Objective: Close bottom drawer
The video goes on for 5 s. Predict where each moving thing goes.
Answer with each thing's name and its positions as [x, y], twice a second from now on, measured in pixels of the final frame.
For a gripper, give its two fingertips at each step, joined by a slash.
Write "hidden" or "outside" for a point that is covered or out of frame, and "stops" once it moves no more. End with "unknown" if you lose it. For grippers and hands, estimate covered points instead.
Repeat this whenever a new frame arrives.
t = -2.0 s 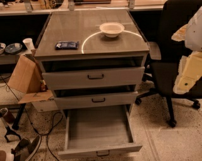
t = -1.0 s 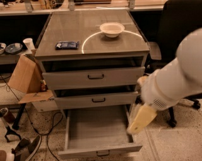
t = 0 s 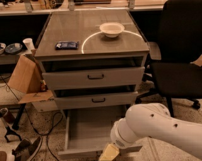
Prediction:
robot gripper with yellow fingers: [113, 126]/[100, 160] [116, 128]/[104, 160] [119, 130]/[107, 160] [121, 134]/[111, 159] [121, 143]/[114, 160] [121, 152]/[118, 160] [122, 160]/[119, 160] [122, 160]/[120, 160] [120, 160]/[121, 160] [119, 152]/[118, 158] [118, 148]/[116, 156]

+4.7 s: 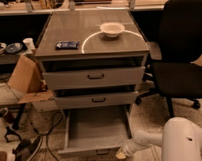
grey drawer with black handle: [99, 131] [99, 129] [99, 127] [99, 125] [99, 121] [98, 118] [98, 116] [98, 116] [98, 116] [98, 115] [98, 114]
robot gripper with yellow fingers: [119, 150]/[117, 157] [117, 148]/[116, 155] [117, 144]/[115, 155] [118, 141]/[113, 157] [118, 135]/[112, 155] [115, 130]/[109, 148] [114, 127]/[108, 143] [115, 126]/[110, 138] [116, 125]/[114, 133] [117, 124]/[114, 131] [116, 121]/[114, 127]

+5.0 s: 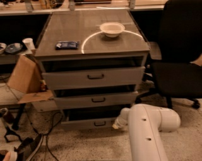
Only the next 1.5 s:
grey drawer with black handle: [98, 114] [98, 113] [97, 111] [97, 110]
robot gripper with yellow fingers: [116, 121]/[114, 127] [117, 117]/[113, 126] [118, 115]/[112, 128] [118, 114]/[110, 130]

